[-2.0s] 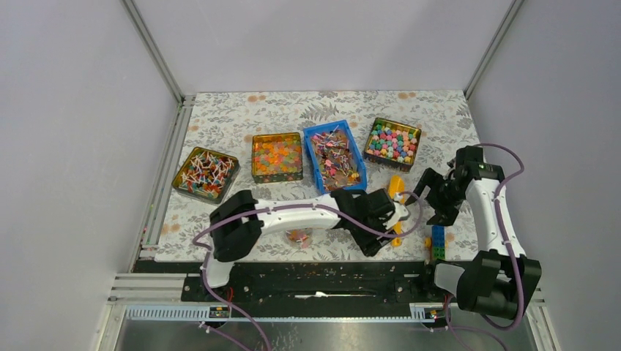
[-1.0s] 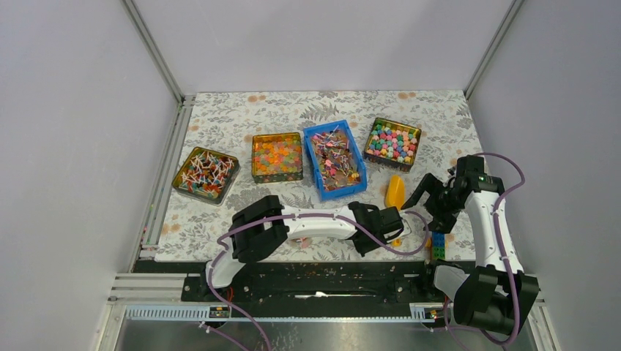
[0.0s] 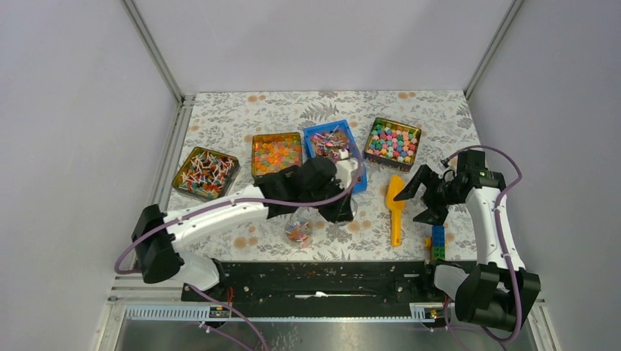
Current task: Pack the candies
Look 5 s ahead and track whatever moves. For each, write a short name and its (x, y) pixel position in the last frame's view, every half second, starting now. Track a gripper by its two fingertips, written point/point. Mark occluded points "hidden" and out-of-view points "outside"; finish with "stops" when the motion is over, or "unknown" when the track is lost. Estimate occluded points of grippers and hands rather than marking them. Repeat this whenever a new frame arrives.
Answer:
round silver lid: (343, 211) (327, 174) (319, 171) (316, 167) (314, 166) (312, 165) (309, 164) (309, 165) (309, 166) (311, 169) (313, 178)
robot's left gripper: (353, 218)/(353, 219) (330, 183)/(330, 183) (321, 179)/(321, 179) (319, 177)/(319, 177) (320, 175)/(320, 175) (315, 176)/(315, 176) (313, 175)/(313, 175) (312, 175)/(312, 175) (313, 177)/(313, 177) (315, 178)/(315, 178) (304, 171)/(317, 180)
robot's right gripper: (394, 199)/(413, 218) (368, 186)/(384, 203) (334, 163)/(344, 185) (319, 159)/(326, 183) (314, 156)/(320, 180) (313, 154)/(319, 179) (311, 157)/(317, 181) (310, 156)/(315, 180) (310, 159)/(316, 183) (309, 161)/(315, 183) (309, 167)/(317, 189)

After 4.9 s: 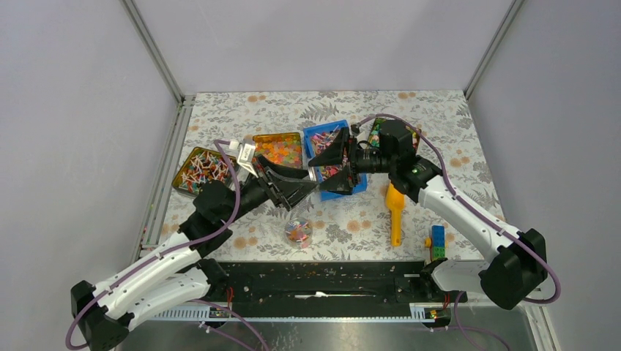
round silver lid: (312, 175) (315, 191) (317, 207) (313, 222) (305, 229) stops
robot's left gripper: (308, 171)/(318, 181) (273, 183)/(297, 185) (256, 199)/(284, 202) (247, 210)/(274, 204) (220, 216)/(243, 199) (222, 224)/(243, 206) (224, 225)/(246, 206) stops
robot's right gripper: (309, 164)/(316, 186) (307, 181)/(323, 196) (306, 203)/(328, 209) (300, 228)/(324, 218) (295, 236)/(316, 220) (290, 238)/(310, 220) (290, 237)/(308, 218) (288, 238)/(308, 219) (289, 238)/(308, 219) (291, 237)/(310, 217) (300, 237)/(318, 215)

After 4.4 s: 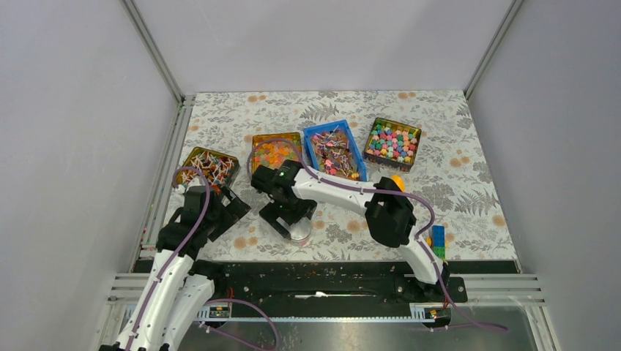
clear candy jar: (299, 232) (301, 230) (304, 229) (306, 228) (306, 226) (307, 226) (309, 226) stops
round silver lid: (299, 228) (302, 227) (305, 226) (306, 224) (306, 223) (307, 222) (309, 222) stops
robot's left gripper: (227, 225)/(248, 207) (227, 225)/(248, 207) (230, 223)/(251, 205) (231, 221)/(252, 204) (247, 220)/(266, 205) (274, 228)/(287, 216) (289, 234)/(300, 227) (297, 229)/(304, 225) (298, 230)/(305, 225) (298, 227)/(311, 220) (299, 221)/(312, 216)
robot's right gripper: (290, 238)/(309, 218) (298, 236)/(316, 215) (303, 238)/(321, 216) (312, 243)/(331, 222) (318, 228)/(341, 219) (317, 223)/(336, 224) (317, 224)/(331, 224) stops

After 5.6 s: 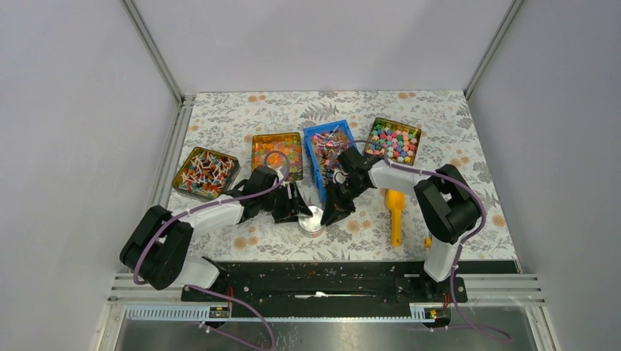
clear candy jar: (311, 222) (311, 222) (311, 223) (312, 223) (315, 224) (323, 230) (324, 232) (325, 232) (326, 232) (326, 230) (325, 213)
round silver lid: (311, 218) (311, 218) (311, 219) (312, 219) (315, 220) (323, 227) (324, 229) (325, 229) (326, 229) (326, 227) (325, 210)
robot's left gripper: (300, 219)/(312, 214) (280, 186)/(300, 192) (273, 200)/(292, 218) (288, 202)/(297, 228) (304, 215)/(305, 241) (317, 218)/(319, 245) (300, 222)/(311, 247) (312, 224)/(321, 250) (322, 223)/(328, 248) (323, 224)/(329, 246) (324, 208)/(331, 232)
robot's right gripper: (323, 224)/(326, 225) (322, 222)/(342, 222) (330, 207)/(354, 202) (336, 206)/(360, 200) (343, 204)/(367, 196) (352, 208)/(377, 200) (353, 209)/(377, 201) (356, 207)/(381, 200) (361, 208)/(387, 203) (361, 208)/(387, 203) (352, 203)/(378, 201)

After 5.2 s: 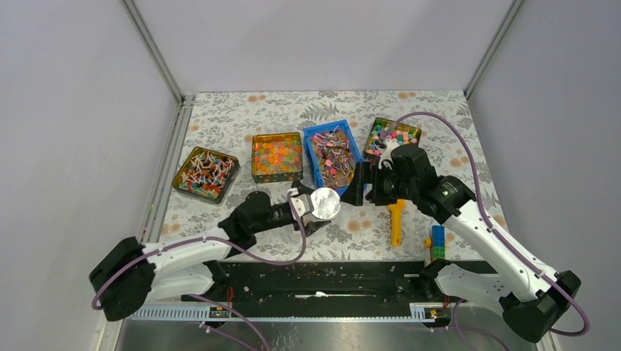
clear candy jar: (324, 207) (317, 197) (315, 190) (313, 187) (311, 187) (309, 190) (306, 202) (306, 218) (310, 230) stops
round silver lid: (325, 204) (317, 193) (315, 186) (313, 183) (311, 183) (309, 186) (306, 199) (306, 215) (310, 226) (313, 228) (313, 230)
robot's left gripper: (322, 194)/(330, 219) (313, 184)/(322, 211) (312, 172)/(322, 201) (311, 171)/(321, 200) (310, 171)/(320, 200) (307, 175)/(317, 203) (303, 190)/(311, 217) (304, 208)/(309, 235) (311, 221)/(311, 248) stops
robot's right gripper: (342, 197)/(365, 196) (317, 186)/(334, 190) (310, 180)/(319, 186) (305, 178)/(311, 185) (304, 178)/(310, 186) (314, 181)/(325, 188) (329, 189)/(346, 187) (338, 202)/(350, 181) (336, 213)/(340, 186) (324, 240)/(320, 207) (323, 243)/(316, 210)

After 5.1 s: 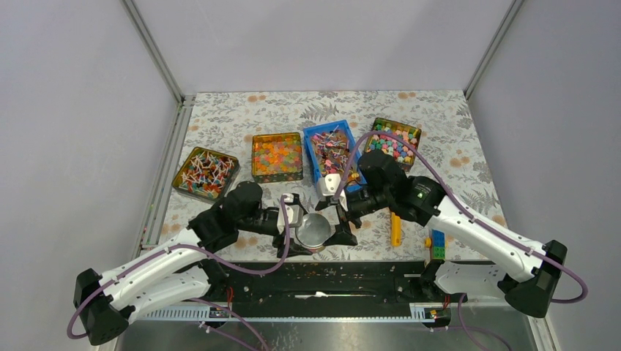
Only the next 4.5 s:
clear candy jar: (313, 233) (313, 233) (311, 230) (309, 227) (306, 221) (303, 224) (304, 233) stops
round silver lid: (313, 230) (313, 230) (311, 227) (309, 223) (306, 218) (303, 220) (303, 230) stops
robot's left gripper: (315, 224)/(313, 251) (315, 223)/(313, 251) (315, 222)/(313, 250) (309, 217)/(311, 244) (305, 209)/(310, 235) (305, 213)/(308, 242) (309, 223)/(307, 252) stops
robot's right gripper: (323, 244)/(315, 210) (322, 244)/(314, 211) (319, 243)/(314, 213) (310, 238)/(314, 209) (305, 234)/(315, 204) (325, 244)/(325, 208) (319, 247)/(308, 211) (312, 245)/(302, 211) stops

